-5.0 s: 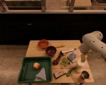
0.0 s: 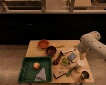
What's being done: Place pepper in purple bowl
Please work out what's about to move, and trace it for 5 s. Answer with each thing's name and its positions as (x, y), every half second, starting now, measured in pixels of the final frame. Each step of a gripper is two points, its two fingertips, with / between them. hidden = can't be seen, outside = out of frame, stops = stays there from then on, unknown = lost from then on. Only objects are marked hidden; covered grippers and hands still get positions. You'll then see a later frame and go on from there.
robot's right gripper: (81, 58)/(75, 47) (82, 60)/(75, 48) (81, 62)/(74, 51) (80, 66)/(73, 54) (79, 69)/(72, 57) (78, 70)/(71, 58) (79, 71)/(72, 60) (78, 73)/(71, 62) (77, 74)/(69, 63) (76, 74)/(69, 64) (76, 75)/(69, 64)

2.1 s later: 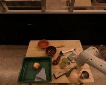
green pepper: (71, 71) (71, 71) (71, 71) (71, 71) (71, 71) (71, 71) (71, 71) (70, 69) (69, 66) (68, 64) (67, 61)
robot's right gripper: (79, 69)/(72, 57) (78, 70)/(71, 58) (79, 71)/(72, 60) (78, 73)/(71, 62) (77, 74)/(69, 63) (76, 74)/(69, 64) (76, 75)/(69, 64) (75, 72)/(71, 67) (73, 69)/(73, 69) (74, 68)/(74, 67) (75, 65)/(75, 64)

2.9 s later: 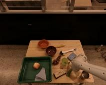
green pepper: (71, 71) (70, 69) (69, 67) (68, 64) (67, 62) (66, 59) (65, 57) (65, 55) (64, 52) (63, 50) (62, 47)
robot's right gripper: (76, 75)/(69, 64) (75, 72)/(71, 67) (73, 69)/(73, 69) (74, 68)/(73, 67) (75, 65)/(74, 65) (75, 63)/(75, 62) (73, 57)/(73, 56) (71, 53)/(70, 53) (69, 50)/(68, 50) (66, 48)/(66, 47) (64, 45)/(64, 45)

